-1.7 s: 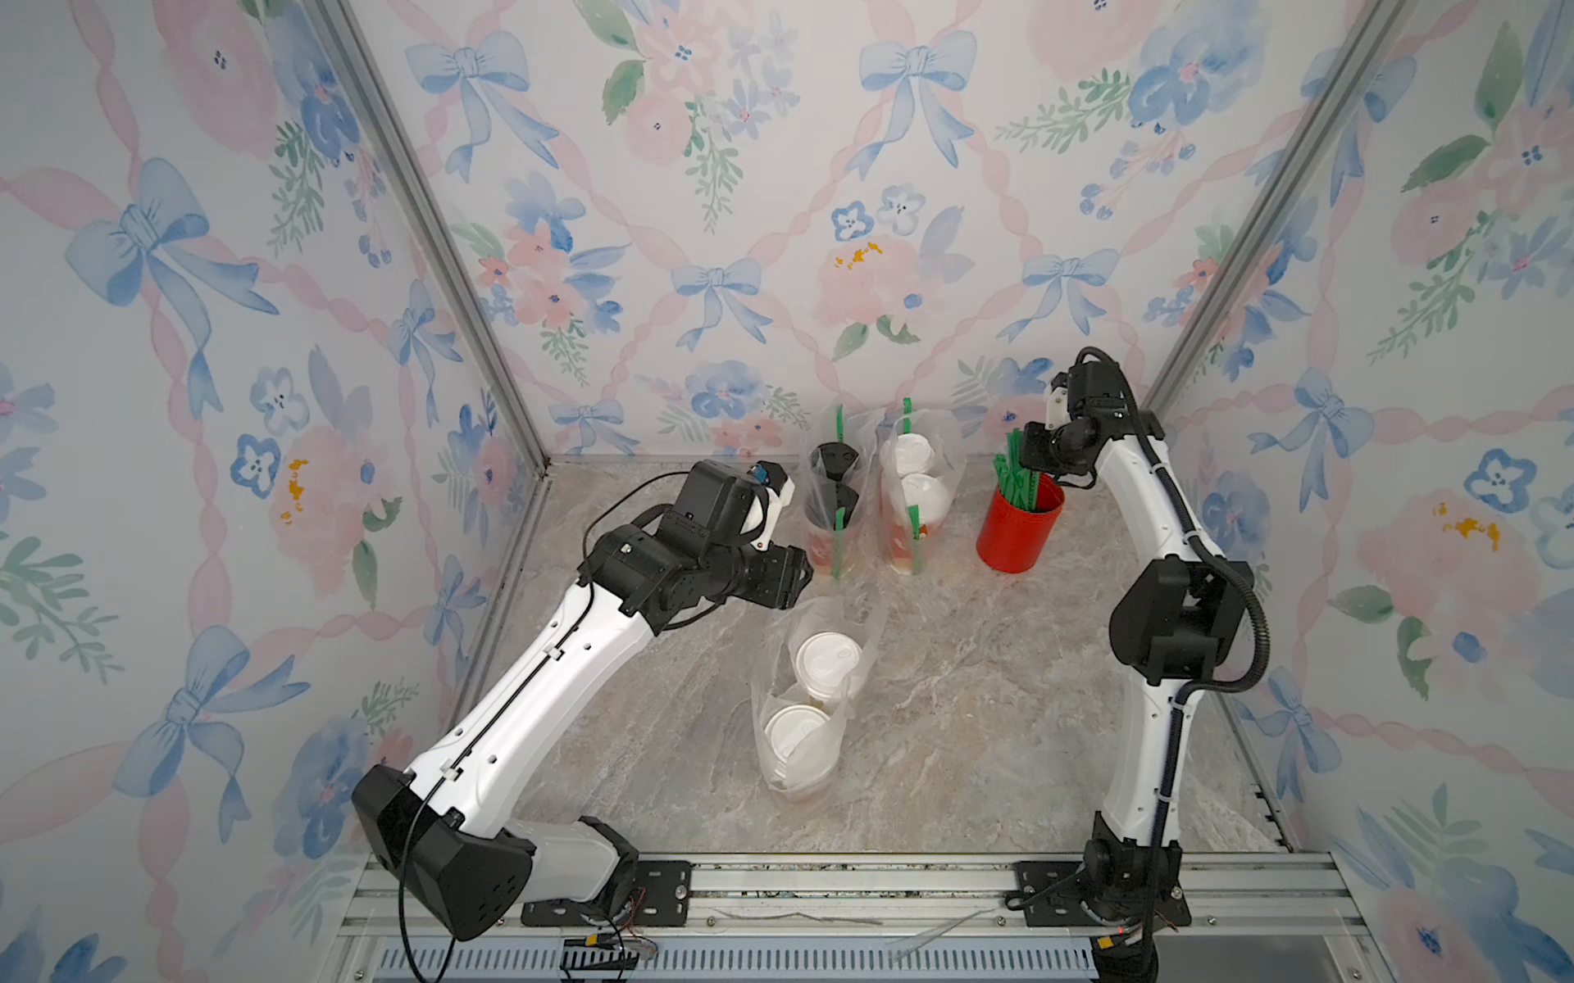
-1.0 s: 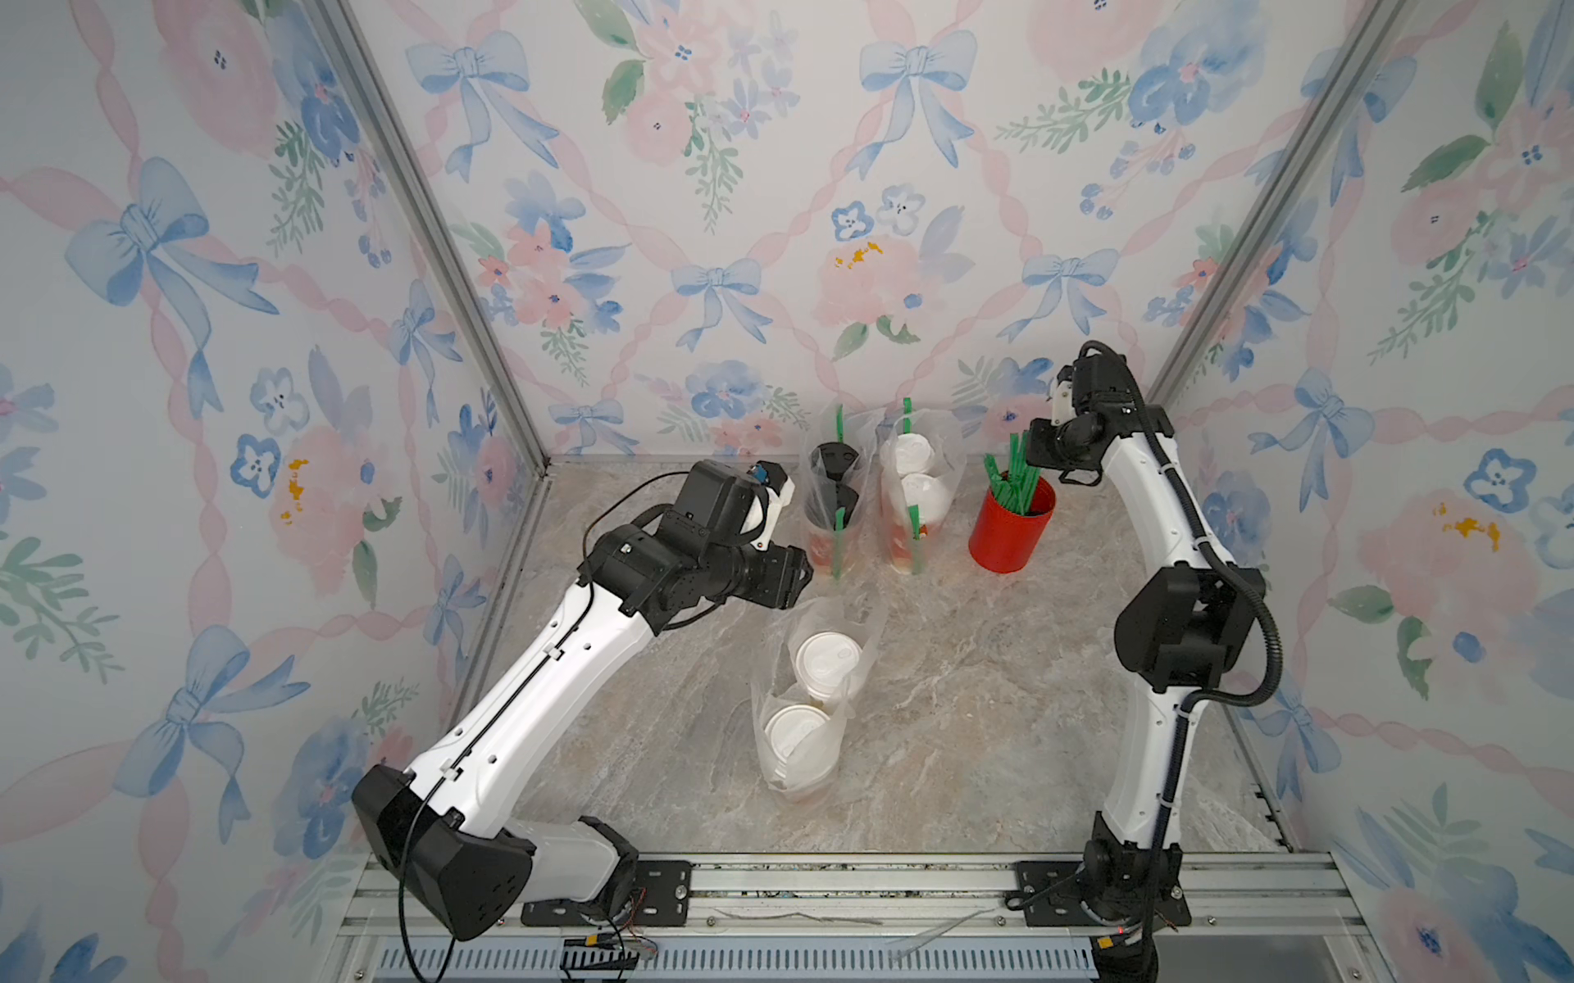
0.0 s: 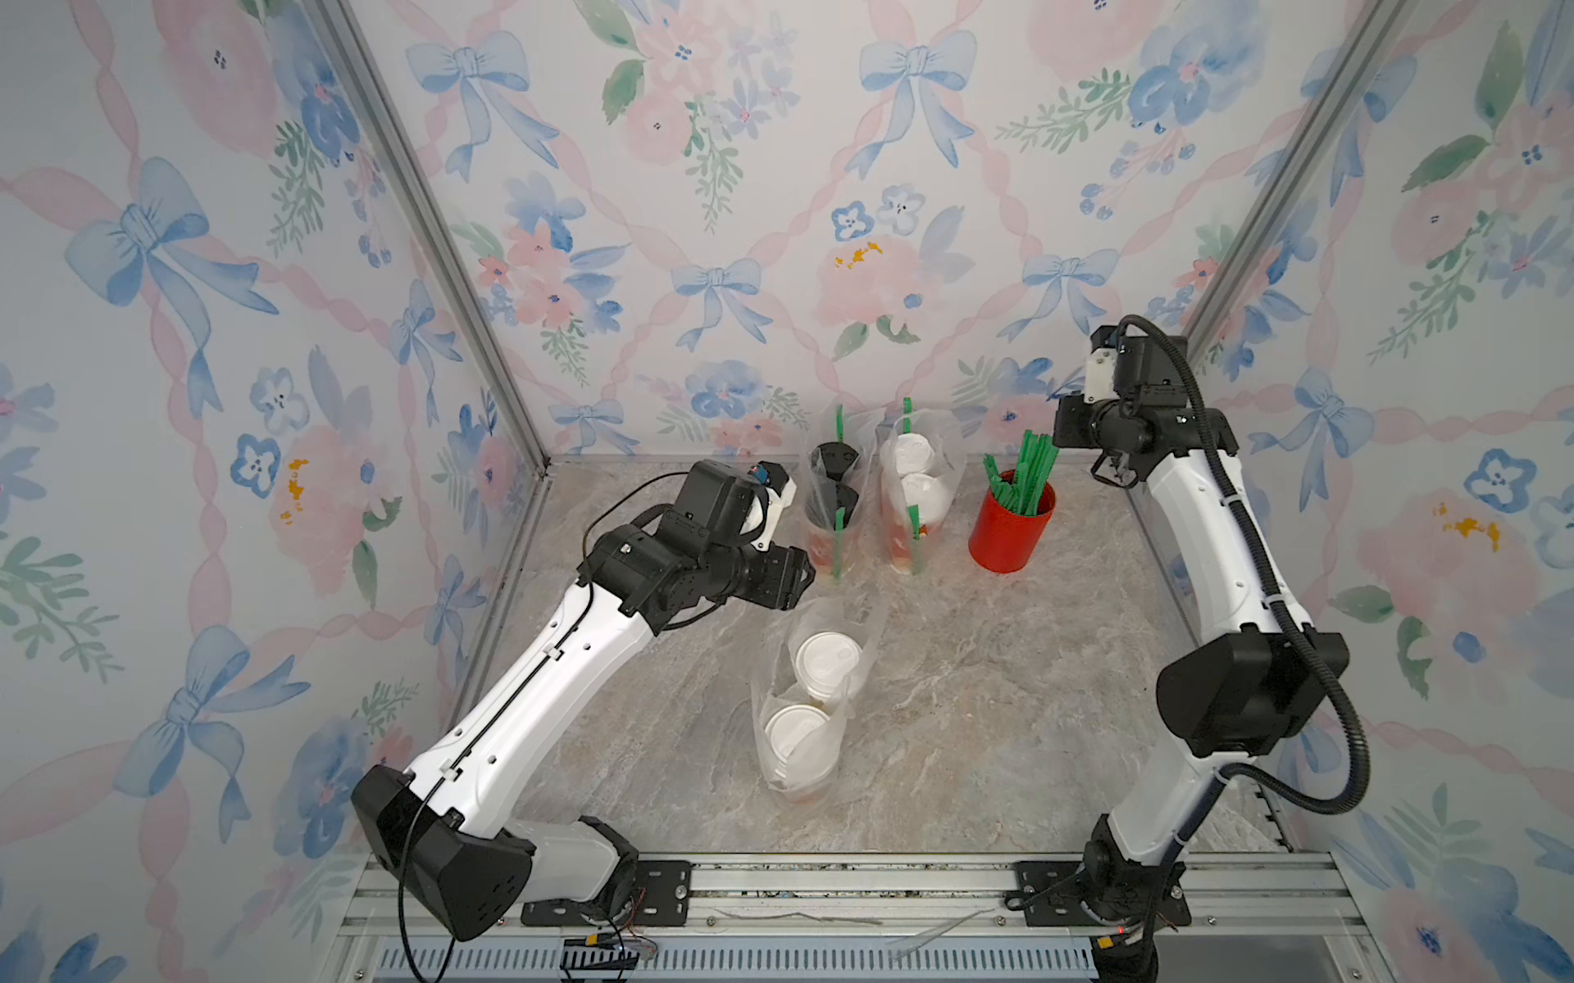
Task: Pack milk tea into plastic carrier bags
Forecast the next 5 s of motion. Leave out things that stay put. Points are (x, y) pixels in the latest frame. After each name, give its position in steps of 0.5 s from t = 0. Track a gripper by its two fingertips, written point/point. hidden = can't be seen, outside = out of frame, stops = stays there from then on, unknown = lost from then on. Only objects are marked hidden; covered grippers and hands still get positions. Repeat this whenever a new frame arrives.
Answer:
green wrapped straw: (1026, 482) (1022, 431) (967, 438) (916, 513) (869, 570) (845, 564) (841, 590) (843, 602) (845, 614) stops
robot's left gripper: (772, 565)/(813, 577) (773, 564)/(814, 576) (779, 566)/(814, 577) (785, 572)/(828, 596) (796, 595)/(825, 614) (821, 588)/(821, 588) (824, 587)/(825, 588) (824, 587)/(825, 587) (814, 577)/(830, 584) (791, 579)/(811, 590) (783, 580)/(804, 589)
robot's right gripper: (1064, 416)/(1066, 416) (1098, 360)/(1099, 360) (991, 390)/(991, 389) (910, 491)/(910, 490) (885, 518)/(886, 517) (854, 512)/(855, 511) (842, 545)/(842, 545) (839, 612)/(844, 607) (864, 559)/(885, 542) (980, 485)/(1003, 483) (1017, 503)/(1040, 503)

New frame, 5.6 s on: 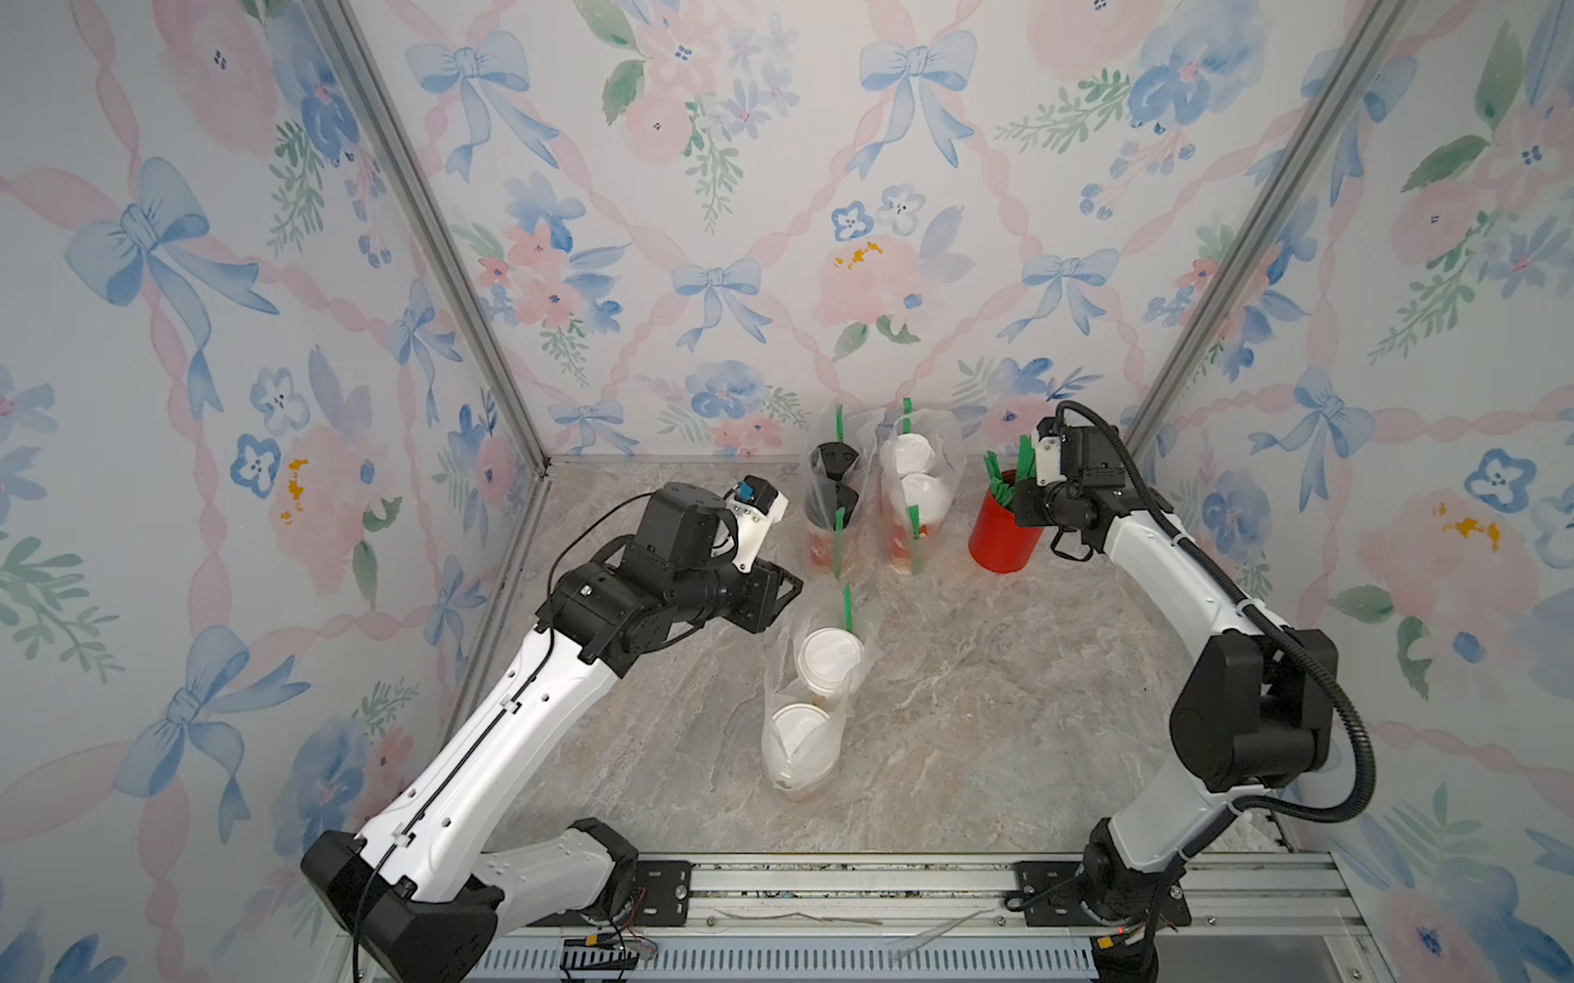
robot's right gripper: (1020, 497)/(1033, 497) (1034, 480)/(1052, 479) (1063, 467)/(1079, 469) (1050, 450)/(1063, 454) (1038, 453)/(1049, 456) (1041, 452)/(1043, 452) (1050, 441)/(1056, 442) (1033, 449)/(1045, 451) (1029, 451)/(1033, 452) (1043, 434)/(1049, 434) (1054, 423)/(1056, 423)

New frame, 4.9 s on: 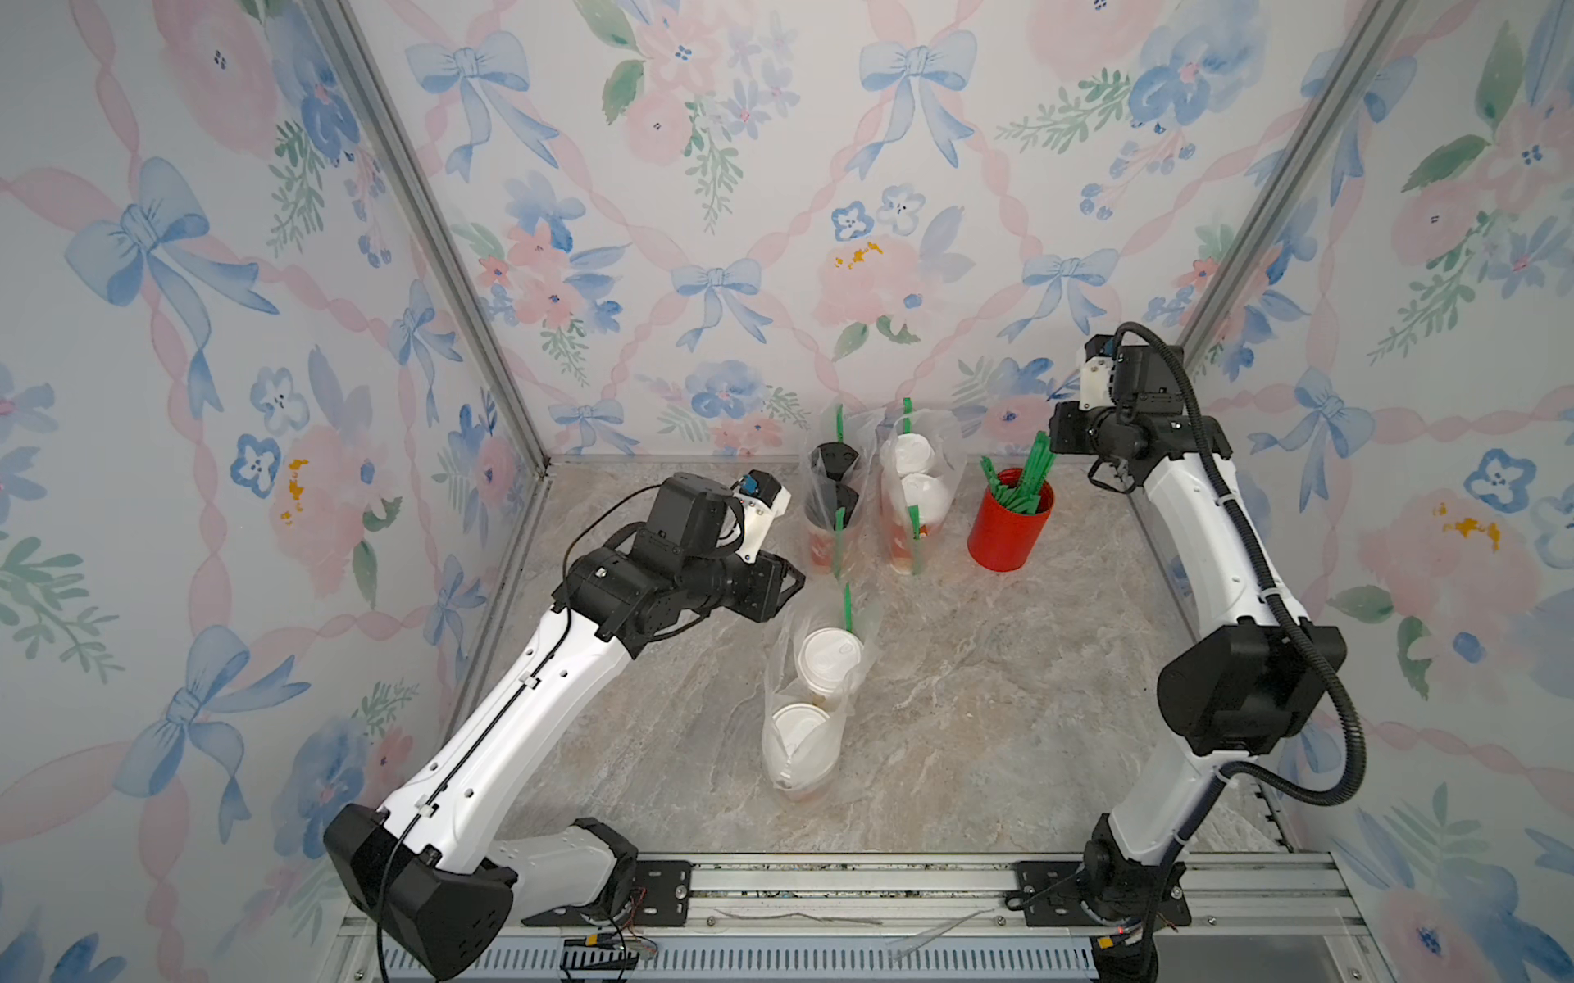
green wrapped straw: (1018, 494) (1018, 494) (1018, 494) (1015, 492) (1013, 492) (1016, 488) (1030, 457) (983, 496) (936, 535) (888, 590) (829, 650)
robot's left gripper: (781, 573)/(803, 582) (781, 573)/(804, 582) (781, 573)/(804, 582) (779, 572)/(803, 581) (778, 571)/(802, 580) (774, 569)/(800, 579) (764, 564)/(795, 576) (757, 574)/(788, 585) (750, 610)/(782, 620) (769, 663)/(803, 681) (762, 693)/(776, 699)
robot's right gripper: (1051, 422)/(1062, 423) (1042, 428)/(1054, 429) (1016, 441)/(1031, 443) (1022, 433)/(1024, 433) (1006, 441)/(1024, 443) (1006, 445)/(1010, 445) (1032, 387)/(1035, 387) (1036, 372)/(1039, 372) (971, 414)/(972, 413) (885, 514)/(886, 512) (811, 573)/(812, 572)

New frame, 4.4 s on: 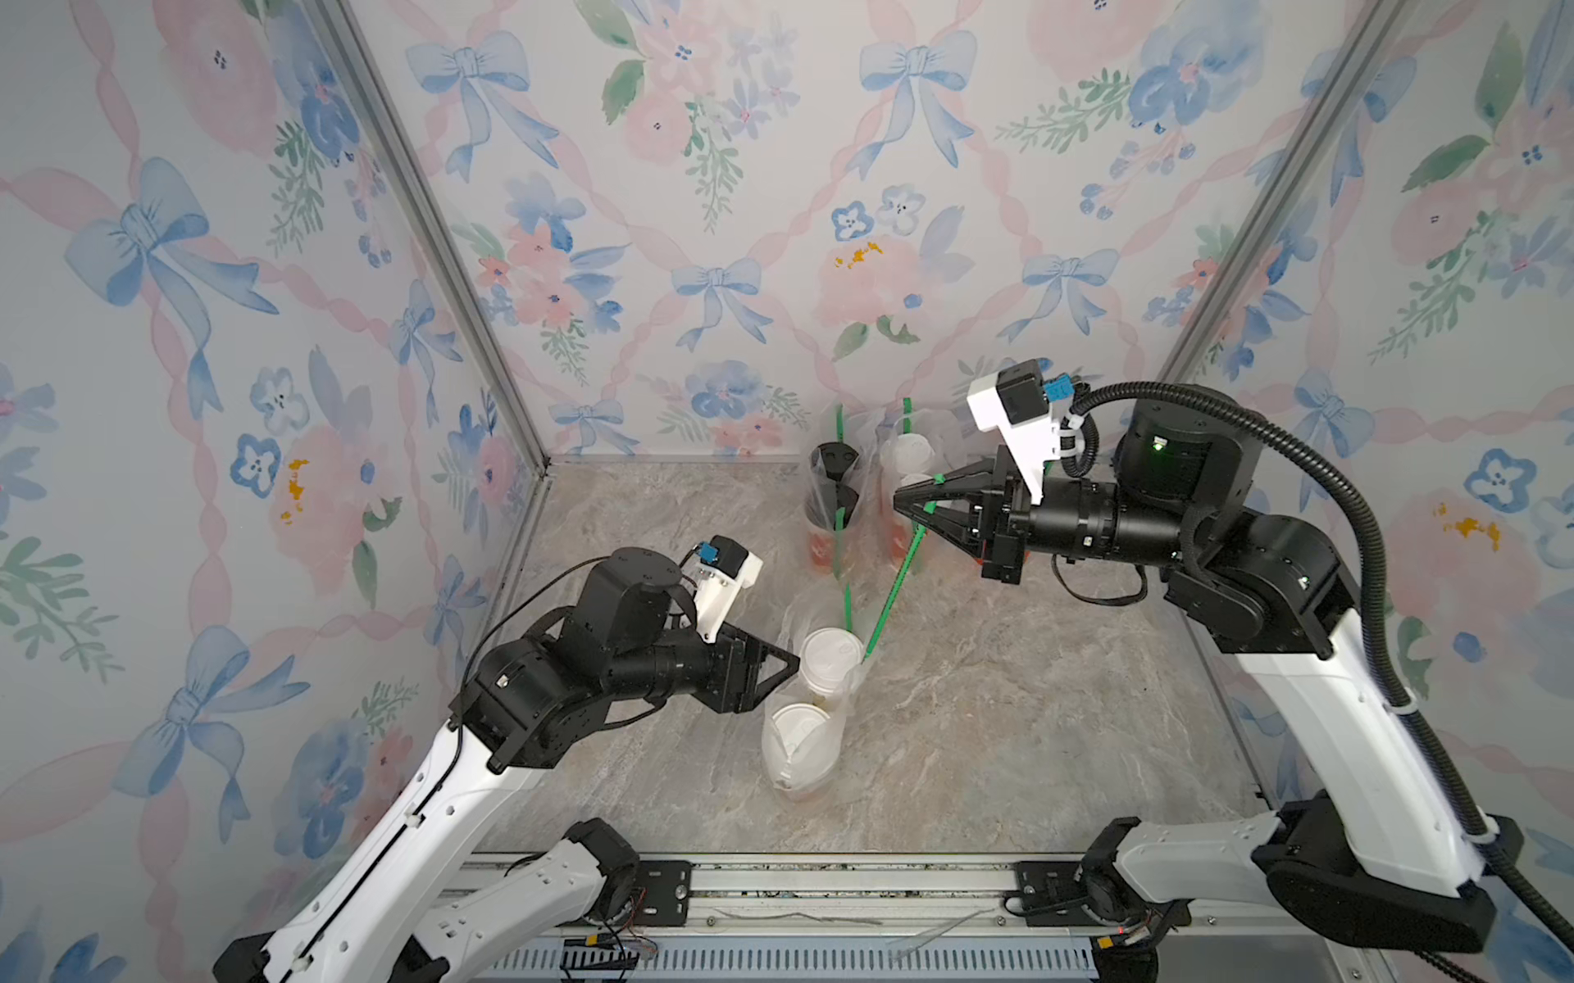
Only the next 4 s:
green wrapped straw: (900, 578) (841, 638) (793, 692) (777, 731) (784, 764) (782, 774) stops
robot's left gripper: (763, 647)/(797, 663) (761, 692)/(783, 701) (764, 699)/(765, 699) (760, 703)/(761, 703) (760, 701)/(761, 701) (744, 674)/(773, 685) (658, 607)/(726, 611) (614, 642)/(676, 639) (612, 600)/(668, 599)
robot's right gripper: (895, 500)/(896, 498) (825, 561)/(826, 560) (759, 649)/(759, 649) (750, 678)/(750, 678) (761, 755)/(761, 751) (777, 762)/(785, 710) (950, 567)/(1010, 551) (1043, 628)/(1104, 639) (1018, 594)/(1076, 599)

